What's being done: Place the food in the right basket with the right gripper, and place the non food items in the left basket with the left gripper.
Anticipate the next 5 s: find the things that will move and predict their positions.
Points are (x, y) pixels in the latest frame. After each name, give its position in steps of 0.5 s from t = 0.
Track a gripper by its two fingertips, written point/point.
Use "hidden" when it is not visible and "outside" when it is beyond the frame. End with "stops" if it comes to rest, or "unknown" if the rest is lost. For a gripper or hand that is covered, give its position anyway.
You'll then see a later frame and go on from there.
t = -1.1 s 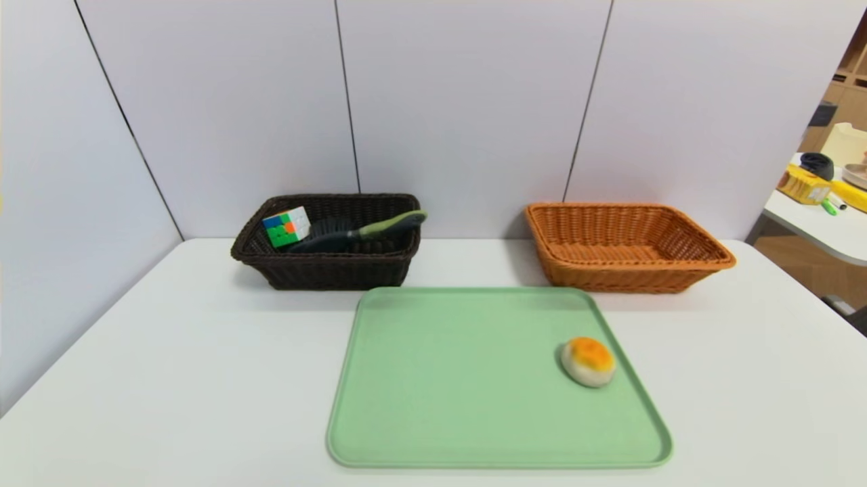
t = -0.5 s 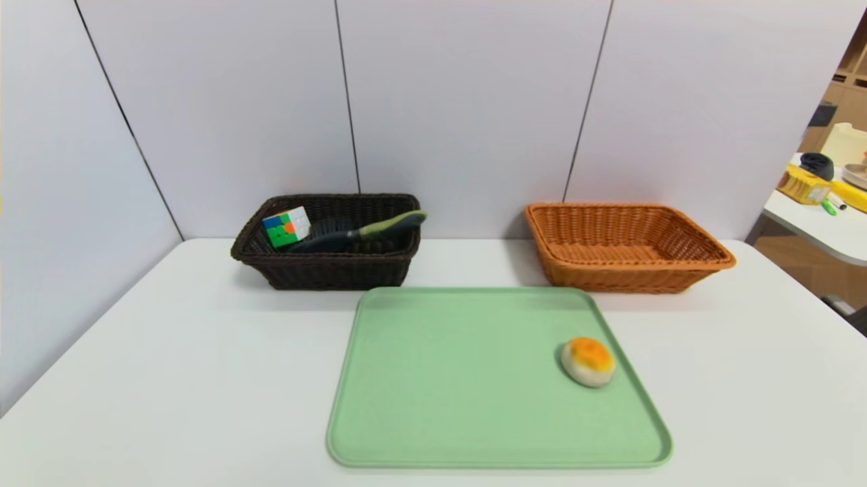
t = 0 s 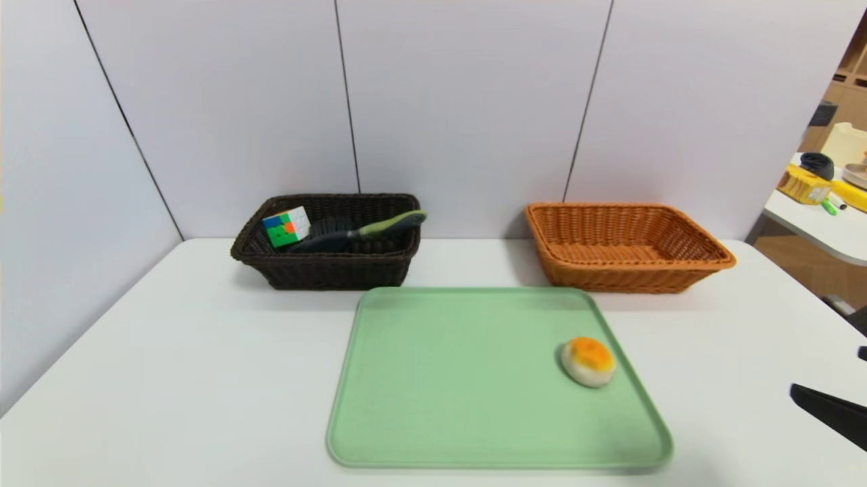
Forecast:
round egg yolk pastry: (588, 361) (588, 361) (588, 361) (588, 361) (588, 361) (588, 361) (587, 362) (584, 336) (578, 280) (600, 209) (623, 220)
robot's right gripper: (803, 398)/outside (636, 316)/(695, 289) (575, 357)/(629, 327) (565, 366)/(618, 337) (563, 375)/(616, 346) (562, 379)/(614, 350) (577, 374)/(602, 360) (588, 357)/(590, 356) (582, 282)/(584, 281) (604, 203)/(606, 202) (625, 222)/(627, 222)

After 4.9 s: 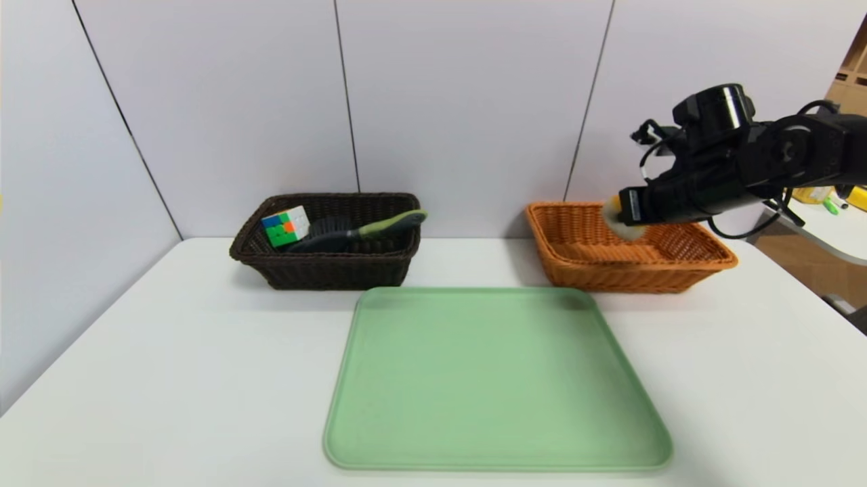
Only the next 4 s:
round egg yolk pastry: (625, 216) (616, 240) (608, 249) (614, 255) stops
robot's right gripper: (624, 217)/(627, 217) (617, 241)/(618, 241) (602, 248)/(626, 247) (596, 234)/(638, 232) (619, 219)/(673, 216) (719, 236)/(799, 232) outside outside outside

